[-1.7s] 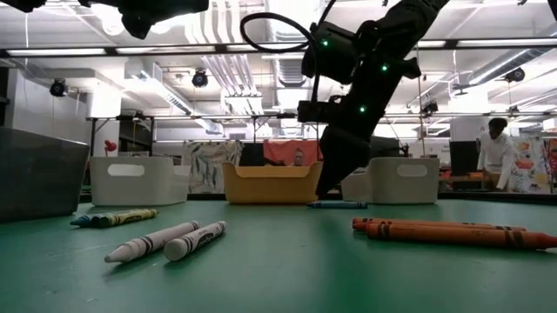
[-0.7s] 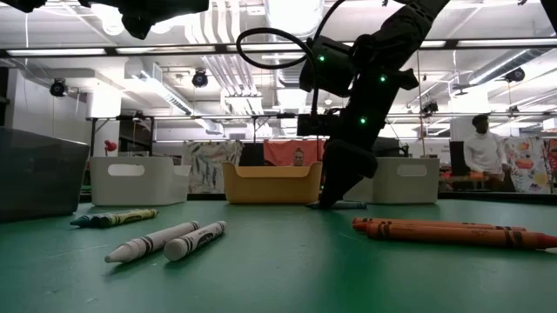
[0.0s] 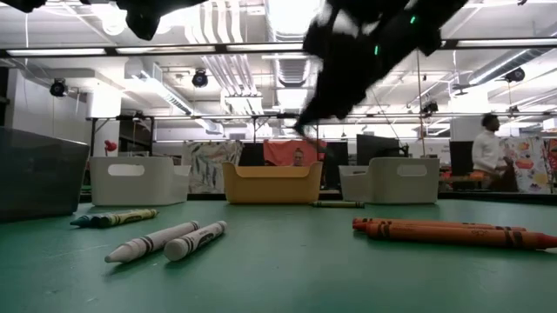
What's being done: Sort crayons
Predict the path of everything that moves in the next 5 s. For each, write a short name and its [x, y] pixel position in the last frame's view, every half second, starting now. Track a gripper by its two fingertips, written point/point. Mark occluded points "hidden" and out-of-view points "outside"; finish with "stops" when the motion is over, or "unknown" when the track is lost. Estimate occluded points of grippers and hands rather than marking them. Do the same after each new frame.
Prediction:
blue crayon: [316, 144] [287, 73] [258, 3] [257, 4] [229, 50] [182, 118] hidden hidden hidden hidden hidden
robot's left gripper: outside outside outside outside [234, 59]/[234, 59] [184, 132]/[184, 132] [146, 161]/[146, 161] [143, 165]/[145, 166] [141, 173]/[144, 173] [182, 123]/[184, 123] [208, 68]/[210, 66]
robot's right gripper: [294, 127]/[294, 127] outside outside outside [272, 8]/[275, 19] [277, 13]/[280, 24] [277, 21]/[280, 31] [278, 25]/[281, 35] [279, 31]/[283, 42] [294, 68]/[299, 78] [328, 135]/[333, 137]

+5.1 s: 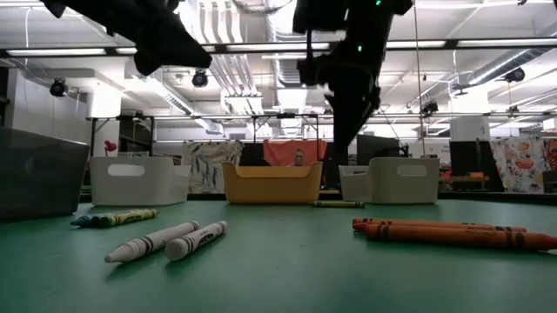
green crayon: [338, 204] [338, 204] [337, 205] [337, 205] [315, 178] [275, 137] [265, 154] [267, 171] hidden hidden hidden
robot's left gripper: [208, 64]/[209, 62] [208, 62]/[209, 59] [209, 64]/[210, 61] [209, 63]/[210, 61] [210, 61]/[211, 59] [215, 49]/[216, 47] [216, 47]/[217, 45] [215, 48]/[217, 45] [215, 48]/[216, 46] [215, 46]/[216, 44] [211, 33]/[212, 30]
robot's right gripper: [339, 149]/[343, 149] [343, 186]/[345, 183] [332, 198]/[334, 195] [334, 211]/[336, 208] [327, 191]/[327, 191] [271, 133]/[271, 133] [264, 150]/[264, 150] [269, 170]/[270, 170] [272, 171]/[273, 170] [273, 141]/[275, 142] [295, 98]/[297, 102]

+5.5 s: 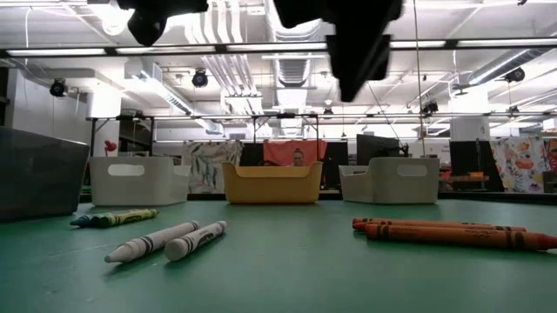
red crayon: [429, 226] [429, 226] [429, 226] [429, 226] [429, 226] [431, 225] [433, 223] [383, 145] [332, 67] [310, 29] [295, 2]
robot's left gripper: [206, 6]/[205, 1] [204, 1]/outside [204, 1]/outside [204, 1]/outside [204, 1]/outside [204, 1]/outside [203, 0]/outside outside outside outside outside
robot's right gripper: [348, 88]/[349, 97] [443, 119]/[447, 129] [390, 154]/[399, 161] [409, 198]/[415, 200] [408, 208]/[412, 210] [408, 219]/[410, 218] [415, 240]/[416, 237] [398, 211]/[398, 211] [326, 81]/[326, 81] outside outside

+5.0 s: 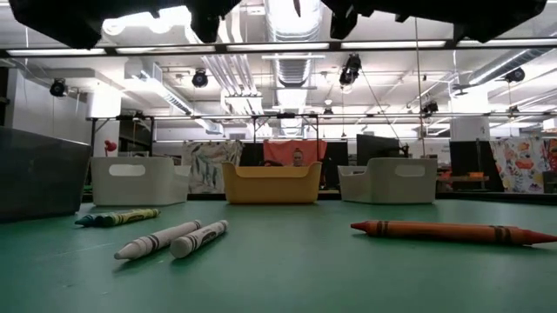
red crayon: [295, 2] [292, 5] hidden hidden [265, 211] [265, 211] [265, 211] [263, 211] [195, 166] [84, 91] hidden
robot's left gripper: outside outside outside outside [253, 104]/[250, 103] [269, 154]/[263, 158] [266, 204]/[259, 212] [257, 212]/[257, 212] [256, 161]/[256, 161] [136, 73]/[136, 73] outside
robot's right gripper: outside outside outside [289, 29]/[291, 38] [306, 51]/[307, 58] [314, 50]/[314, 55] [316, 52]/[316, 57] [316, 52]/[316, 57] [317, 54]/[317, 58] [323, 60]/[323, 64] [323, 60]/[323, 65]

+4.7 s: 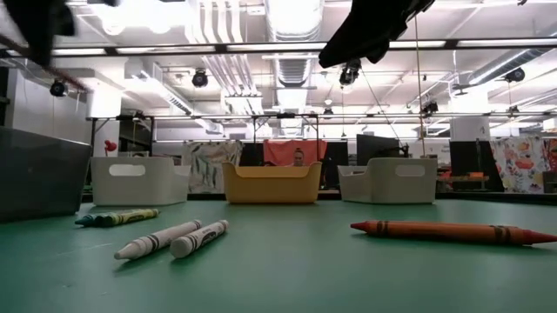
robot's left gripper: [46, 66]/[46, 66] outside outside [53, 109]/[49, 107] [148, 43]/[143, 40] [174, 111]/[177, 108] [122, 171]/[126, 172] [125, 189]/[130, 191] [126, 197]/[133, 202] stops
robot's right gripper: [323, 60]/[323, 65] [323, 60]/[323, 64] [324, 58]/[324, 63] [362, 11]/[361, 26] [429, 59]/[428, 71] [472, 112]/[470, 118] [453, 116]/[452, 121] [446, 114]/[445, 119] [446, 113]/[444, 118] stops

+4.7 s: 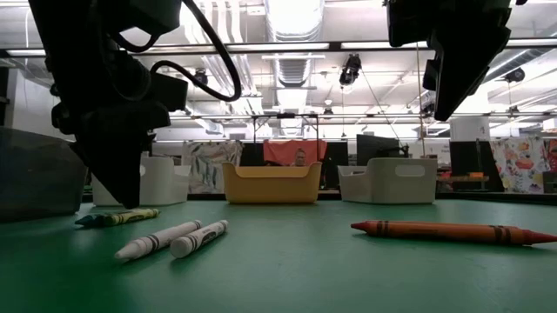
blue crayon: [109, 217] [110, 217] [107, 217] [96, 217] [85, 217] [116, 187] [202, 53] [205, 47] [168, 121] hidden hidden
yellow crayon: [132, 217] [133, 217] [134, 217] [135, 217] [136, 217] [144, 217] [157, 217] stops
robot's left gripper: [125, 198]/[132, 203] [121, 201]/[128, 207] [119, 204]/[126, 210] [112, 213]/[119, 218] [118, 214]/[119, 215] [132, 193]/[132, 193] [219, 51]/[219, 51] [225, 12]/[225, 12] [167, 124]/[167, 124] [153, 157]/[155, 159] [164, 138]/[167, 139]
robot's right gripper: [444, 112]/[442, 118] [442, 111]/[440, 116] [441, 111]/[439, 116] [441, 111]/[439, 116] [441, 111]/[440, 116] [441, 111]/[439, 116] [384, 91]/[382, 98] [324, 49]/[322, 54] [306, 48]/[305, 53] [304, 51]/[304, 56] [306, 55]/[306, 60]

